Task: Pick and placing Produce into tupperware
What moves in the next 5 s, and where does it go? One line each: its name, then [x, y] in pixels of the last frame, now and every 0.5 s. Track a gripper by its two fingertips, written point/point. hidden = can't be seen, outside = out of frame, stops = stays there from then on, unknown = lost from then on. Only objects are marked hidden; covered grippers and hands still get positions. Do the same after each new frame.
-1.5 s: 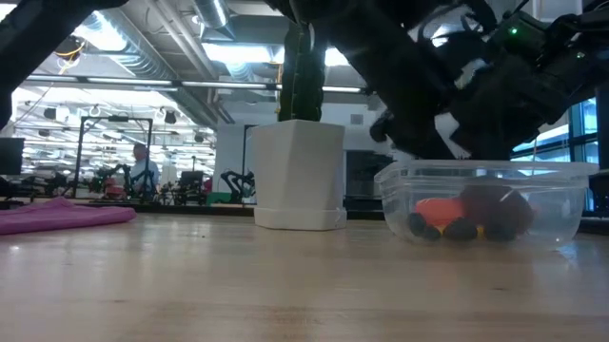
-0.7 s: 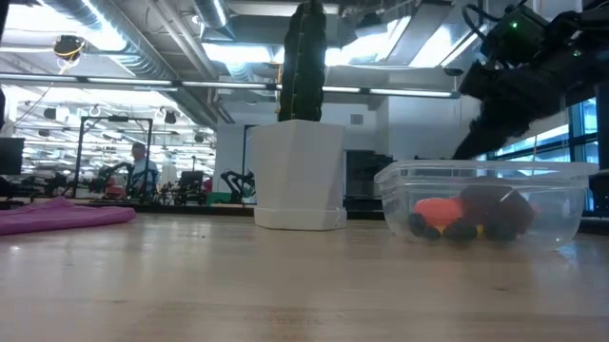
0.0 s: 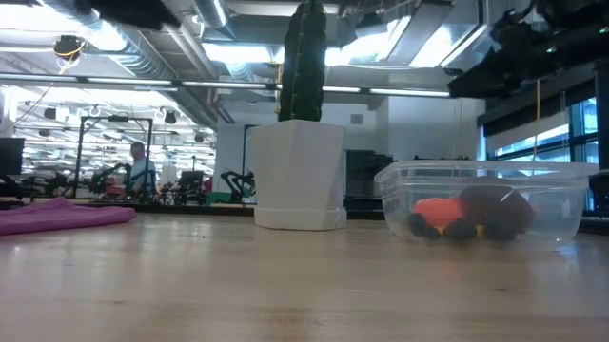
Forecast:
robot's left gripper: [165, 27]/[183, 22] [138, 78]/[153, 71] [131, 94]/[145, 87] [126, 109]/[135, 94] [134, 60]/[120, 17] [193, 13]/outside [213, 73]/[224, 65] [194, 106]/[207, 101] [182, 109]/[193, 101] [176, 107]/[187, 99] [168, 100]/[178, 91]
robot's right gripper: [450, 93]/[451, 100] [480, 72]/[479, 81] [472, 84]/[472, 93] [469, 98]/[470, 105] [469, 98]/[470, 105] [469, 100]/[470, 108] [469, 108]/[470, 115] [469, 108]/[470, 115] [469, 108]/[470, 115] [481, 91]/[481, 99] [481, 91]/[481, 97]

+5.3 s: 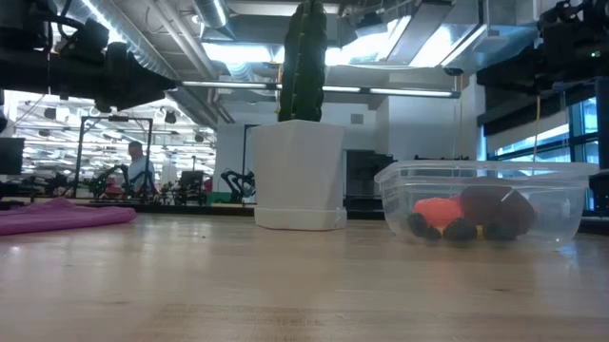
robot's left gripper: [165, 96]/[175, 86] [165, 96]/[175, 86] [165, 96]/[175, 86] [165, 111]/[175, 102] stops
robot's right gripper: [480, 83]/[480, 89] [469, 100]/[470, 105] [469, 105]/[469, 111] [466, 107]/[467, 112] [466, 117]/[467, 123] stops

